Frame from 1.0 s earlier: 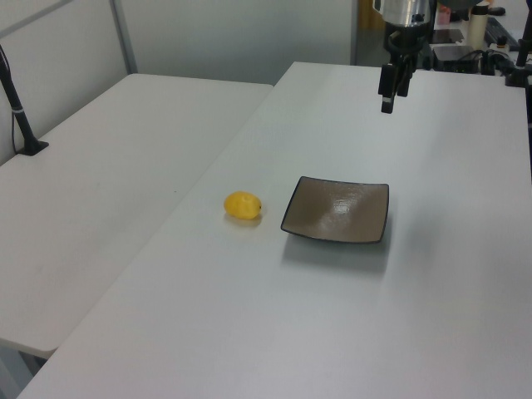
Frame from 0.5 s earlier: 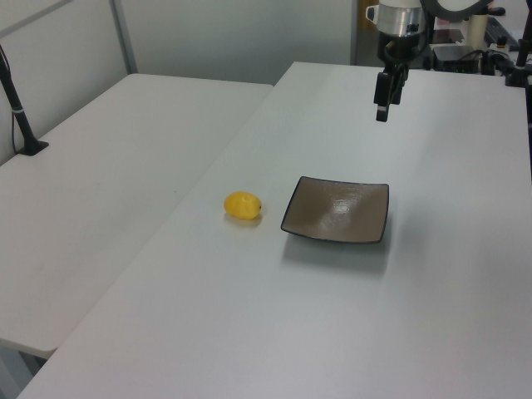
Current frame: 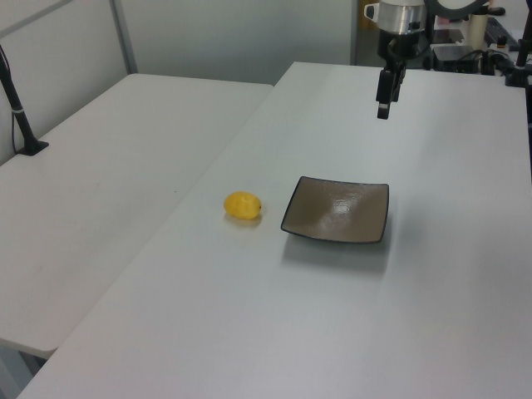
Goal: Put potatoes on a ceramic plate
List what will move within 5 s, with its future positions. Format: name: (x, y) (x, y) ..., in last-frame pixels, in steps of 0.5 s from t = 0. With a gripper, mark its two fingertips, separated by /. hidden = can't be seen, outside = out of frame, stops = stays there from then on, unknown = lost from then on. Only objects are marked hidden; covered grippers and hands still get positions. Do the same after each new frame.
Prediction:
yellow potato: (243, 205) (243, 205) (243, 205) (243, 205) (243, 205) (243, 205) (243, 205) (243, 205) (242, 200) (247, 170) (272, 153)
gripper: (393, 103)/(383, 119) (370, 106)/(359, 119) (319, 124)/(306, 136) (282, 139)/(261, 148) (266, 163)/(242, 173) (263, 177)/(240, 188) (256, 191)/(234, 203) (251, 195)/(232, 206) (249, 196)/(233, 205) (252, 161)/(235, 168) (279, 145)/(264, 152)

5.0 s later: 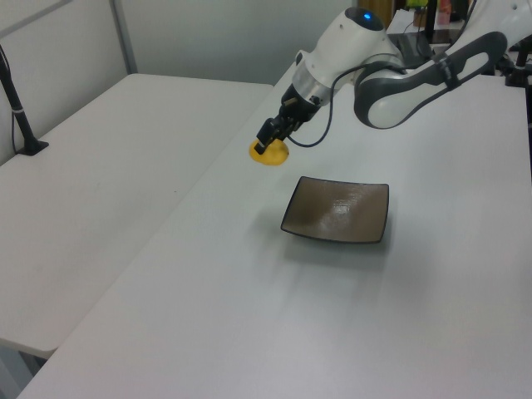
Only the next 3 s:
yellow potato: (269, 151) (306, 169) (342, 205) (341, 215) stops
gripper: (276, 144)/(260, 151) (312, 160)/(297, 170) (322, 161)/(301, 177) (332, 162)/(312, 180) (368, 144)/(356, 165) (392, 118)/(383, 135) (399, 106)/(387, 121)

